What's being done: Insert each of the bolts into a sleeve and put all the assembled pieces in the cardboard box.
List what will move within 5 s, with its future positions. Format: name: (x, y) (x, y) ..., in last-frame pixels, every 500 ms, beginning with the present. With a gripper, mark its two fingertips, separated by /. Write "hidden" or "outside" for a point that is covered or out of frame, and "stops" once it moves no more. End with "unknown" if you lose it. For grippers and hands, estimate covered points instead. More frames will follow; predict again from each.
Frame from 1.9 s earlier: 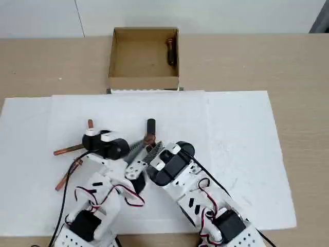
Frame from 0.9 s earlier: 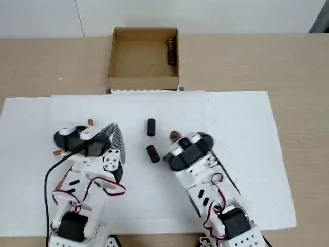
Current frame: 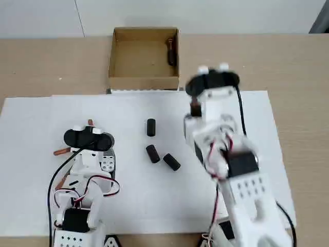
copper bolt: (196, 113) hidden hidden hidden (163, 63) hidden hidden (164, 64) stops
black sleeve: (196, 111) hidden hidden hidden hidden hidden hidden (163, 62) stops
black sleeve: (151, 127) (151, 127) (151, 127) (151, 127) (151, 127) (151, 127) (151, 127) (151, 127) (151, 127) (151, 127) (150, 118)
left gripper: (105, 134)/(109, 135) (105, 134)/(109, 135) (105, 134)/(109, 135) (105, 134)/(109, 135) (105, 134)/(109, 135) (90, 131)/(95, 132) stops
right gripper: (191, 112)/(202, 110) (177, 81)/(186, 77) (165, 66)/(174, 62) (160, 63)/(169, 59) (156, 65)/(169, 58) (160, 70)/(172, 65) (156, 99)/(170, 97) (147, 120)/(161, 119) (143, 127)/(157, 125) (145, 128)/(156, 127) (145, 120)/(154, 119)

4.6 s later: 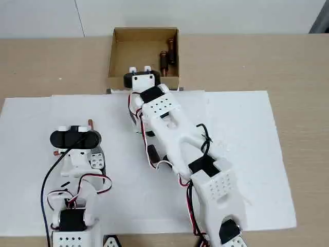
black sleeve: (151, 127) (150, 116) hidden (233, 135) (233, 144) (239, 150) (245, 151) stops
left gripper: (91, 131)/(96, 132) (91, 131)/(96, 132) (91, 131)/(96, 132) (89, 130)/(93, 131) (80, 125)/(85, 126) (73, 123)/(80, 123) (66, 132)/(76, 132) (61, 142)/(71, 145) (63, 144)/(71, 153) (69, 144)/(73, 155) (71, 145)/(74, 153)
right gripper: (145, 128)/(155, 127) (144, 118)/(154, 117) (169, 107)/(180, 107) (211, 127)/(222, 129) (228, 143)/(239, 147) (233, 149)/(243, 153) (240, 149)/(250, 153) (243, 149)/(253, 154) stops

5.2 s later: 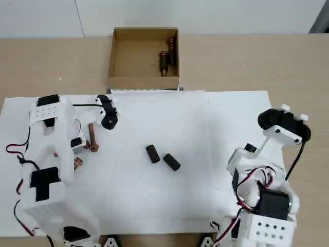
copper bolt: (72, 149) (72, 148) hidden hidden hidden (117, 129) (132, 130) (145, 133) (149, 136) (152, 140) (159, 140)
black sleeve: (248, 151) (249, 148) (251, 146) (243, 158) hidden hidden hidden (157, 150) hidden hidden hidden
left gripper: (71, 146)/(73, 152) (71, 143)/(74, 149) (81, 115)/(86, 120) (86, 98)/(95, 100) (96, 108)/(106, 109) (106, 119)/(117, 117) (121, 123)/(133, 120) (131, 126)/(144, 123) (135, 130)/(148, 128) (140, 135)/(152, 133) (132, 130)/(142, 129)
right gripper: (243, 149)/(253, 154) (244, 147)/(254, 151) (245, 145)/(257, 149) (236, 157)/(249, 158) (214, 151)/(225, 150) (191, 145)/(202, 142) (166, 149)/(176, 144) (152, 152)/(161, 145) (153, 149)/(163, 142) (154, 146)/(164, 139) (159, 145)/(169, 138)

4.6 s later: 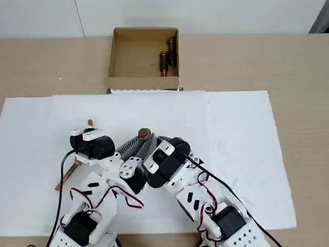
copper bolt: (153, 140) (161, 140) (168, 139) (176, 138) (190, 131) (205, 125) (187, 68) hidden hidden hidden hidden
black sleeve: hidden hidden hidden (176, 138) (190, 131) (205, 123) (187, 66) hidden hidden hidden hidden
left gripper: (140, 136)/(153, 134) (129, 129)/(139, 128) (118, 121)/(125, 121) (107, 114)/(111, 115) (108, 125)/(112, 126) (108, 136)/(114, 137) (108, 136)/(114, 137) (108, 136)/(114, 137) (108, 136)/(114, 137) (108, 136)/(114, 137) (101, 134)/(105, 135)
right gripper: (155, 145)/(164, 138) (160, 145)/(170, 138) (166, 144)/(175, 138) (172, 144)/(181, 137) (185, 134)/(196, 130) (199, 124)/(210, 122) (181, 67)/(192, 65) (160, 58)/(169, 53) (155, 59)/(164, 54) (151, 60)/(163, 52) (154, 60)/(166, 52)

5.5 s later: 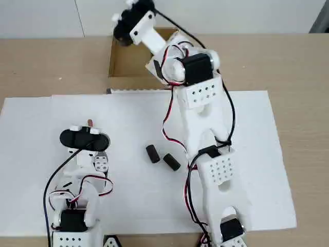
left gripper: (101, 134)/(105, 135) (101, 134)/(105, 135) (101, 134)/(105, 135) (101, 134)/(105, 135) (101, 134)/(105, 135) (101, 134)/(105, 135) (101, 134)/(105, 135) (101, 134)/(105, 135) (103, 135)/(108, 136) (98, 137)/(103, 137) (74, 131)/(81, 132)
right gripper: (158, 65)/(171, 57) (163, 69)/(177, 60) (164, 101)/(177, 93) (165, 134)/(178, 126) (165, 161)/(177, 153) (165, 166)/(176, 157) (166, 166)/(176, 157) (166, 165)/(173, 157) (195, 153)/(205, 148) (239, 150)/(250, 151) (261, 155)/(272, 159)

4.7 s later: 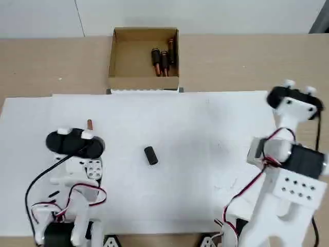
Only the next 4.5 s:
left gripper: (95, 138)/(100, 138) (60, 127)/(68, 128) (61, 141)/(69, 144) (62, 154)/(70, 159) (63, 168)/(71, 174) (63, 166)/(70, 172) (64, 165)/(69, 169) (69, 156)/(75, 160) (74, 148)/(81, 150) (79, 140)/(87, 141)
right gripper: (261, 151)/(271, 155) (262, 157)/(272, 162) (266, 159)/(276, 163) (271, 160)/(281, 165) (276, 161)/(285, 167) (276, 160)/(285, 166) (277, 160)/(286, 166) (262, 154)/(272, 158) (247, 148)/(258, 151) (233, 143)/(244, 144)

